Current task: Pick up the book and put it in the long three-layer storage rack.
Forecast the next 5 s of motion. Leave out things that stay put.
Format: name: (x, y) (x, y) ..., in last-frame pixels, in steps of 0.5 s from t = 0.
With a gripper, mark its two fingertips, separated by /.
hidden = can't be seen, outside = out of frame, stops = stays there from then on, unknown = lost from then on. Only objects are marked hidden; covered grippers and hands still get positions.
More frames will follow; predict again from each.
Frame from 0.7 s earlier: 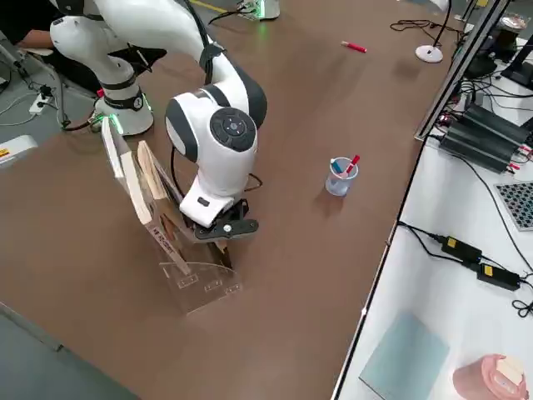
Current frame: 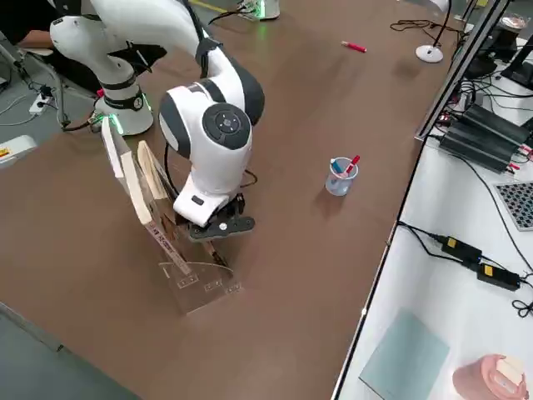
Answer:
robot's right gripper: (191, 225)/(225, 219) (193, 219)/(228, 213) (206, 211)/(240, 204) (229, 199)/(260, 186) (250, 186)/(274, 169) (265, 176)/(286, 157) (282, 164)/(299, 144) (289, 156)/(306, 136) (297, 137)/(313, 119) (299, 122)/(316, 106) (301, 93)/(318, 79)

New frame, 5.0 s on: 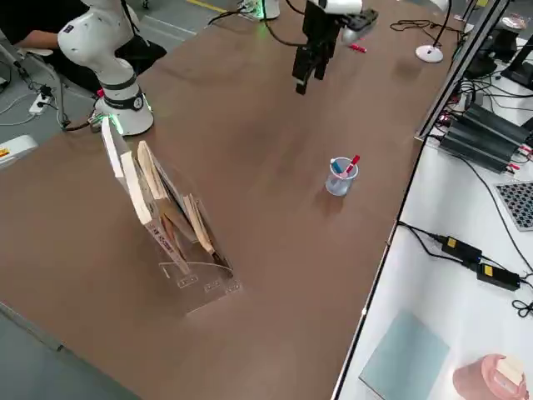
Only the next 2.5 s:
robot's right gripper: (301, 93)/(318, 79) (298, 82)/(315, 68) (295, 80)/(313, 65) (294, 70)/(311, 54) (289, 46)/(307, 30) (290, 41)/(307, 25)

